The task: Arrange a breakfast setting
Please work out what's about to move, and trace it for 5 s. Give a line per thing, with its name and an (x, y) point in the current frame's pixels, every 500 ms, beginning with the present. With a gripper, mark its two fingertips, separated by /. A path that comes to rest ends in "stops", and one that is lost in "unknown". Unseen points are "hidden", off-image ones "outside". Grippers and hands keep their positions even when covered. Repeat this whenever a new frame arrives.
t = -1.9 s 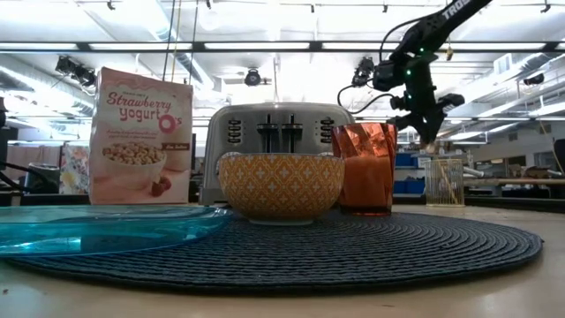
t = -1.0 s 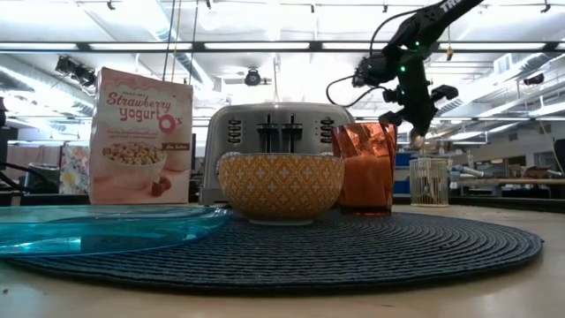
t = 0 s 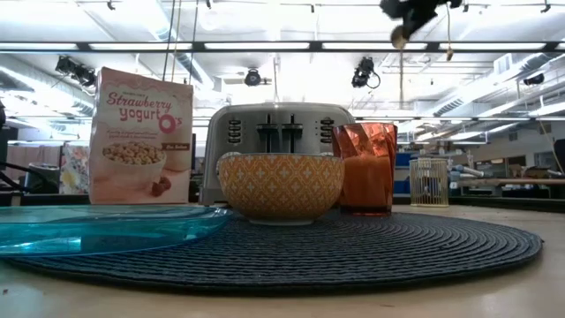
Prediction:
gold spoon: (401, 64) hidden hidden hidden (465, 112) (456, 215) (459, 215) (450, 209) (463, 215) (469, 223) (468, 225)
robot's right gripper: (399, 40)/(400, 39) (378, 14)/(379, 14) outside (399, 10)/(400, 12) (425, 124)/(425, 125) (398, 188)/(399, 189) (399, 183)/(400, 184) (394, 179)/(395, 180) (403, 192)/(404, 193) (403, 209)/(407, 211) (400, 210)/(407, 214)

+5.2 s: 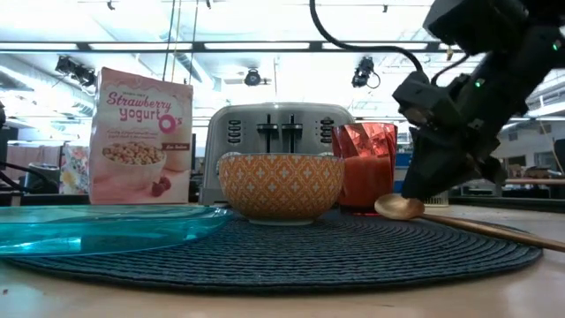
gold spoon: (468, 225) (468, 226) (468, 226) (467, 225) (467, 223) (449, 223) (444, 223) stops
robot's right gripper: (403, 198)/(409, 202) (428, 176)/(436, 179) (433, 207)/(444, 208) (429, 226)/(441, 226) (425, 224)/(430, 225) (408, 221)/(414, 222) (404, 220)/(418, 222) (396, 179)/(414, 183) (429, 48)/(447, 59) outside outside

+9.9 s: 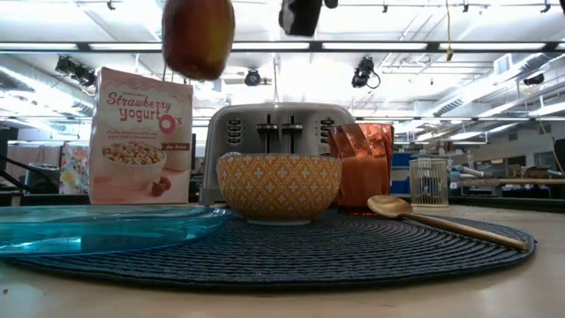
red apple: (199, 34) (221, 68) (200, 91) (179, 113) (194, 139) (210, 164) (213, 173) (214, 178) stops
robot's right gripper: outside (204, 27)/(204, 27) (211, 48)/(212, 48) (162, 70)/(162, 71) (176, 115)/(177, 115) (193, 131)/(194, 132) (196, 142)/(197, 142) (194, 146)/(196, 147) (193, 145)/(195, 147) (191, 144)/(196, 147) (194, 147)/(200, 151)

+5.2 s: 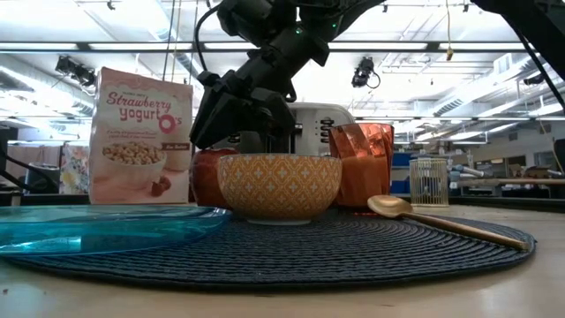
robot's left gripper: outside outside outside outside outside outside outside outside (160, 47)/(172, 48) (165, 81)/(179, 82) (173, 99)/(185, 100)
robot's right gripper: (193, 145)/(198, 150) (191, 144)/(197, 148) (182, 134)/(186, 138) (160, 81)/(162, 86) outside/(142, 6) outside outside outside outside outside outside

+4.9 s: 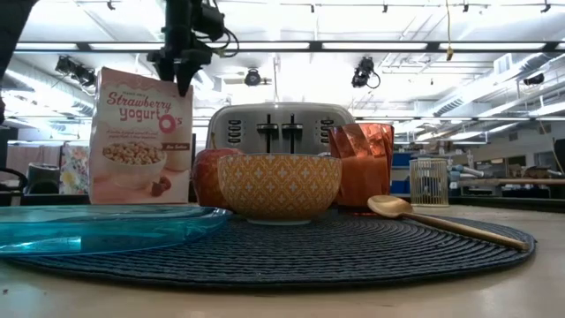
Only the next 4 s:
pink cereal box: (141, 139) (139, 139) (136, 134) (135, 104) (127, 81) (74, 76) (15, 51) (3, 33) (11, 26)
robot's left gripper: (171, 96)/(184, 97) (153, 115)/(159, 116) (151, 102)/(151, 102) (150, 64)/(150, 64) (145, 45)/(145, 44) (107, 9)/(107, 9) outside outside outside
robot's right gripper: outside outside outside outside outside outside outside outside outside/(89, 26)

